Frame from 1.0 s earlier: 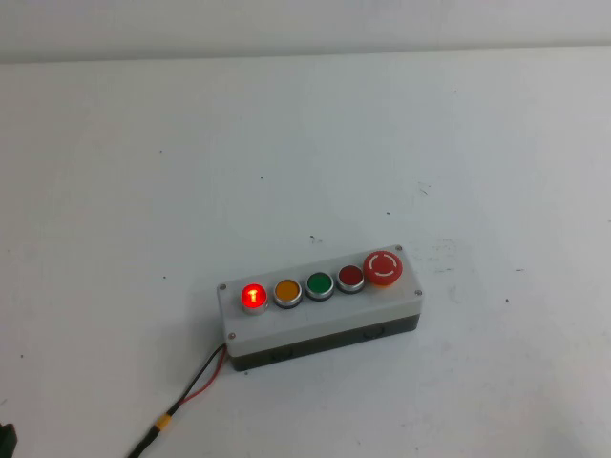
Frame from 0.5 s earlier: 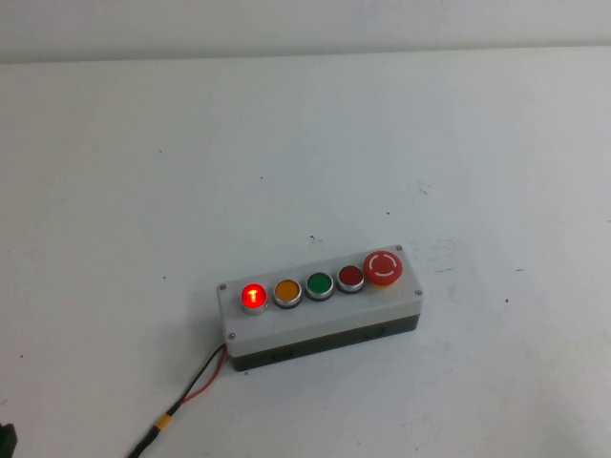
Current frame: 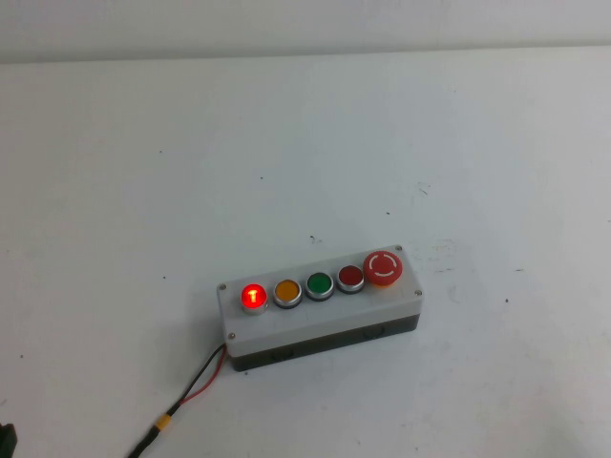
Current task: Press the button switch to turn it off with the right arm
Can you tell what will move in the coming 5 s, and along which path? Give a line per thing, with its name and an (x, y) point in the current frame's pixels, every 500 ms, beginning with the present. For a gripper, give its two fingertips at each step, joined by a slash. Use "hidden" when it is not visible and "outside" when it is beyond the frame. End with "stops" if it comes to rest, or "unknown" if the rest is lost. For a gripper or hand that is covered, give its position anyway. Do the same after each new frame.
robot's right gripper: outside outside outside (609, 378)/(609, 378) (429, 283)/(429, 283) (265, 280)/(265, 280) (250, 287)/(250, 287) (250, 288)/(250, 288) (244, 294)/(244, 294) (267, 209)/(267, 209) (497, 304)/(497, 304)

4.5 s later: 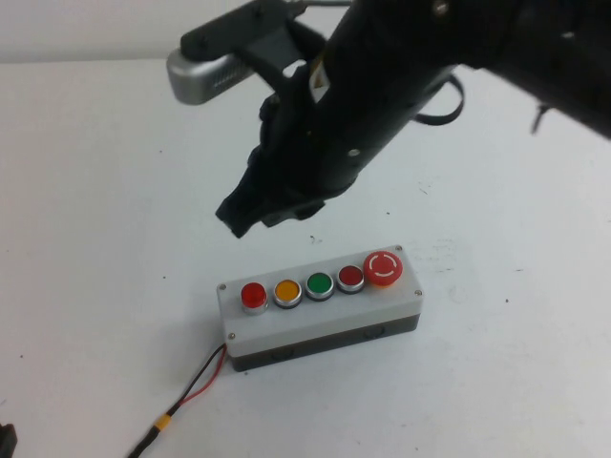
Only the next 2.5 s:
robot's right gripper: (267, 209)/(267, 209) (497, 304)/(497, 304) (568, 346)/(568, 346) outside outside outside

